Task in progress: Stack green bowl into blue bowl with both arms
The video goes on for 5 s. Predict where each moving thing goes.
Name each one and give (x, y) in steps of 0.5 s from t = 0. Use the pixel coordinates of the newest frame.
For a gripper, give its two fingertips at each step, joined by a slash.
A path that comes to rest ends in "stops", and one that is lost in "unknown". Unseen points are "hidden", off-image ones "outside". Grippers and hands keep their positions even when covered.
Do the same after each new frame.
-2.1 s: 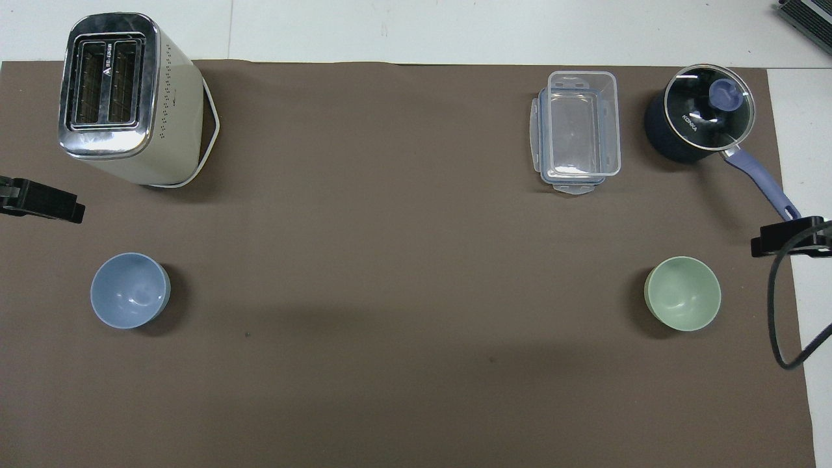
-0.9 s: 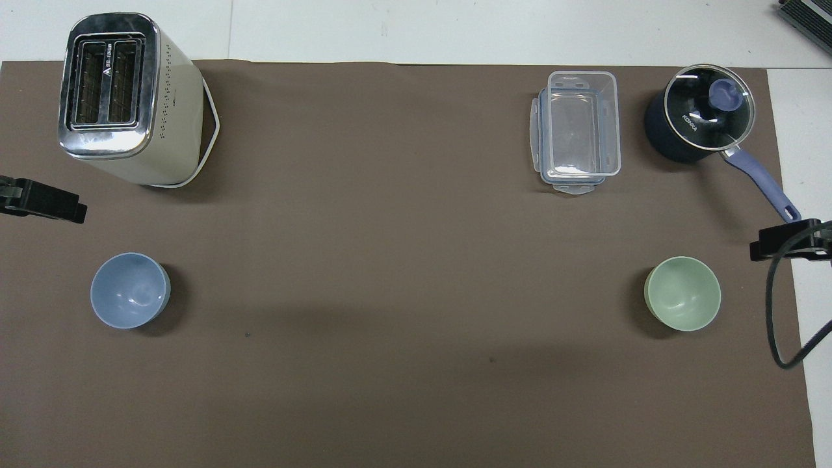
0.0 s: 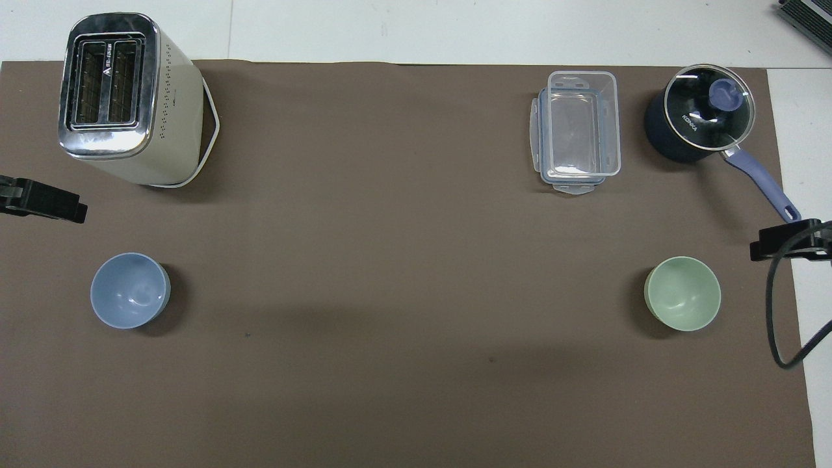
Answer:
blue bowl: (130, 290) (130, 290) (130, 290) (130, 290) (130, 290) (130, 290) (130, 290) (130, 290) (131, 285) (137, 282) (169, 277)
robot's left gripper: (75, 212)/(0, 203) (76, 213)/(1, 204) (74, 216)/outside (66, 221)/outside (62, 239)/(5, 230) (75, 270)/(30, 260) (97, 279)/(57, 273) (113, 281)/(81, 278) (106, 280)/(104, 280) (112, 275)/(110, 275) (146, 267)/(145, 267)

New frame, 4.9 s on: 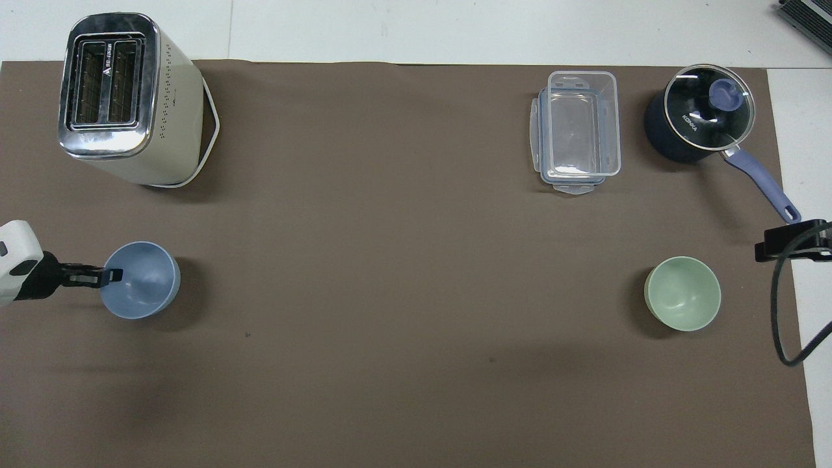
blue bowl: (140, 279) (243, 269) (338, 264) (386, 267) (399, 278) stops
robot's left gripper: (128, 266)/(126, 266) (222, 265)/(220, 265) (320, 265)/(318, 265) (367, 277)/(365, 277) (371, 275)/(356, 278) (375, 263)/(334, 268) (278, 230)/(229, 230) (157, 205)/(97, 196) (66, 204)/outside (64, 208)/outside (68, 225)/outside
robot's right gripper: outside/(764, 253) outside/(763, 253) outside/(762, 254) outside/(761, 255) outside/(761, 255) outside/(761, 252) (801, 248)/(732, 245) (729, 241)/(677, 247) (738, 262)/(694, 275) (727, 270)/(687, 282) (703, 275)/(692, 278)

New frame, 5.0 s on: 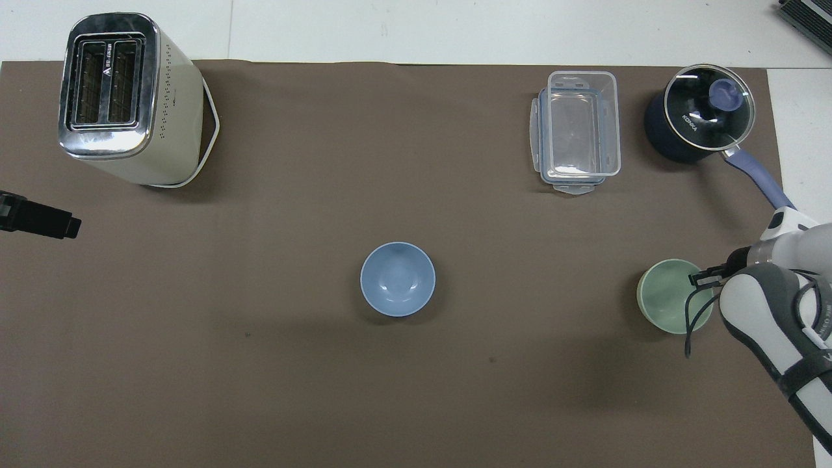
green bowl: (676, 296) (670, 274) (651, 237) (572, 227) (464, 243) (410, 255) (396, 265) (394, 283) stops
robot's right gripper: (703, 275)/(692, 278) (704, 263)/(701, 264) (687, 225)/(684, 226) (606, 217)/(603, 218) (501, 241)/(498, 241) (451, 256)/(448, 256) (436, 266)/(433, 266) (434, 282)/(431, 283) stops

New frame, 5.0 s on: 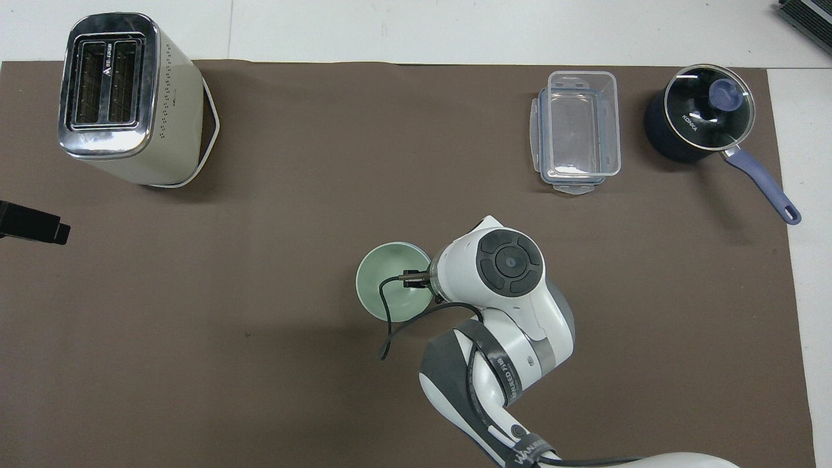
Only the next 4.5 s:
robot's right gripper: (433, 280)/(431, 280) (434, 280)/(431, 280) (439, 280)/(426, 280) (483, 252)/(434, 251) (543, 223)/(487, 217) (641, 224)/(576, 211) (778, 233)/(704, 222) (828, 238)/(752, 225) outside/(760, 230) outside/(759, 233)

